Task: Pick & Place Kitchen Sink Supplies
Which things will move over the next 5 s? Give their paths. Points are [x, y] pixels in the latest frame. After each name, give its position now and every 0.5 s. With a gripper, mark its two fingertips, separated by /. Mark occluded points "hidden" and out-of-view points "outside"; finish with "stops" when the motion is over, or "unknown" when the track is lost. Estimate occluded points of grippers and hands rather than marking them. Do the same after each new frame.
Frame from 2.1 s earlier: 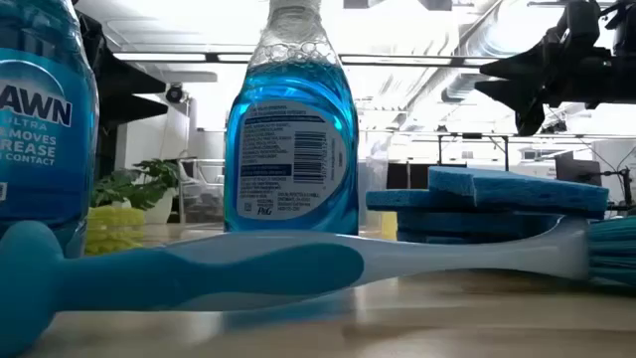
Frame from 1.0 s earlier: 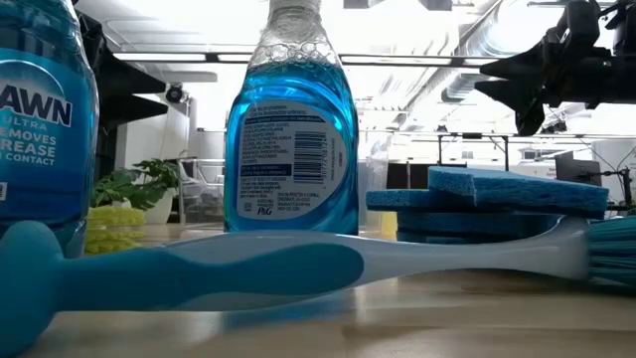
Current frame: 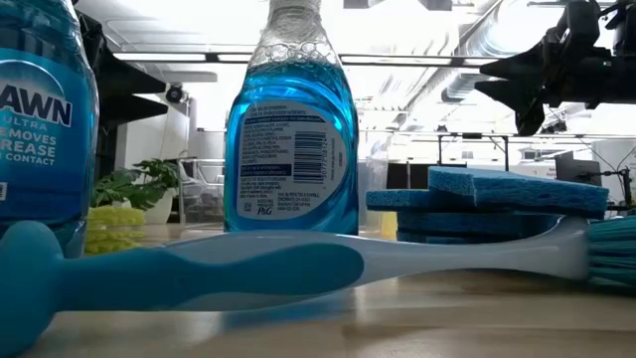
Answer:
robot's right gripper: [478, 72]/[474, 86] [478, 72]/[474, 86] [478, 71]/[474, 86] [502, 35]/[491, 59] [539, 55]/[541, 76] [565, 62]/[579, 75] [590, 59]/[612, 69] outside outside outside outside

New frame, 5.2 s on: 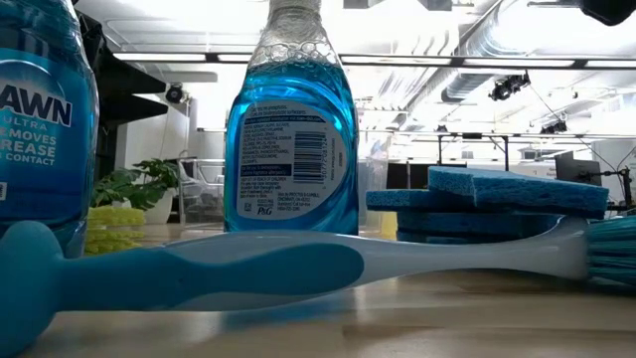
blue dish soap bottle: hidden hidden hidden hidden hidden hidden [616, 107] [575, 99] [500, 103] [443, 125] [419, 164]
robot's right gripper: outside outside outside outside outside outside outside [592, 48]/[608, 63] [503, 69]/[516, 79] [441, 99]/[454, 104] [413, 140]/[425, 143]

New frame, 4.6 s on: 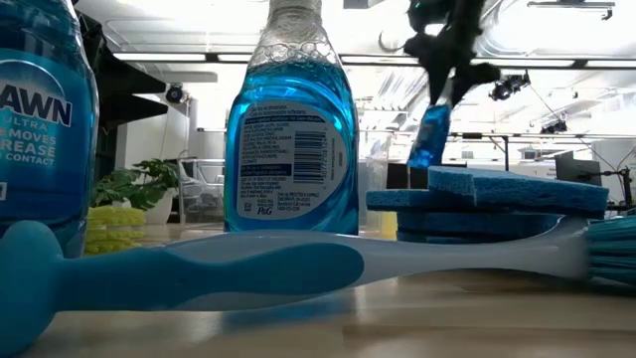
blue dish soap bottle: [433, 130] [415, 172] [439, 185] [442, 191] stops
robot's right gripper: [432, 107]/[446, 112] [415, 147]/[427, 149] [439, 155]/[452, 155] [440, 161]/[453, 162] [437, 167]/[451, 167] [439, 168]/[453, 169] [439, 169]/[456, 169] [440, 164]/[458, 165] [452, 135]/[470, 136] [446, 79]/[463, 87] [472, 2]/[482, 24]

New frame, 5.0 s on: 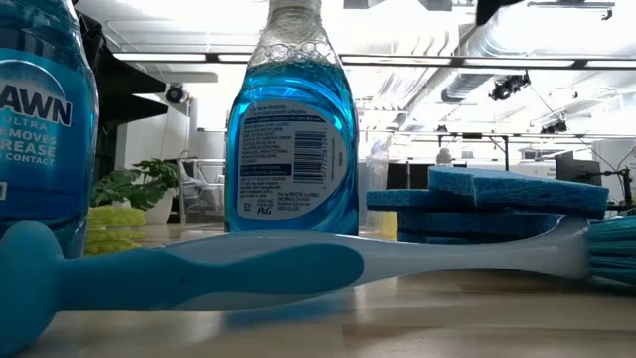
robot's right gripper: [472, 2]/[482, 24] outside outside outside stops

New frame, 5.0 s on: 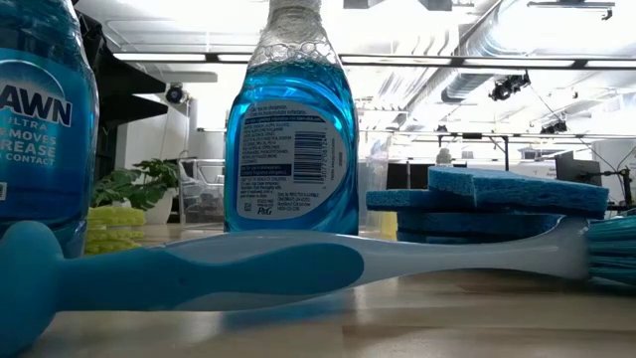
blue dish soap bottle: hidden hidden hidden [634, 131] [624, 101] [568, 88] [504, 91] [458, 101] [449, 101] [452, 108] [454, 112]
robot's right gripper: outside outside outside outside outside [593, 46]/[612, 57] [517, 60]/[534, 72] [462, 78]/[476, 90] [457, 81]/[471, 91] [459, 89]/[472, 98] [460, 90]/[473, 96]

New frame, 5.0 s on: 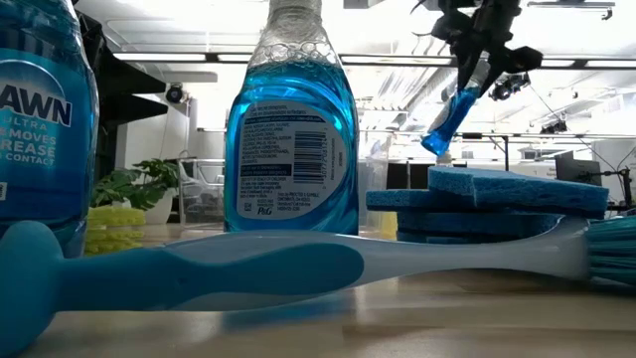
blue dish soap bottle: [454, 112] [441, 119] [443, 149] [462, 168] [468, 182] [467, 189] stops
robot's right gripper: [460, 90]/[473, 96] [445, 100]/[458, 103] [450, 130]/[463, 132] [475, 148]/[488, 148] [472, 159]/[486, 158] [471, 161]/[486, 160] [466, 161]/[483, 161] [463, 157]/[484, 158] [468, 129]/[490, 131] [482, 81]/[499, 89] [496, 53]/[499, 63]

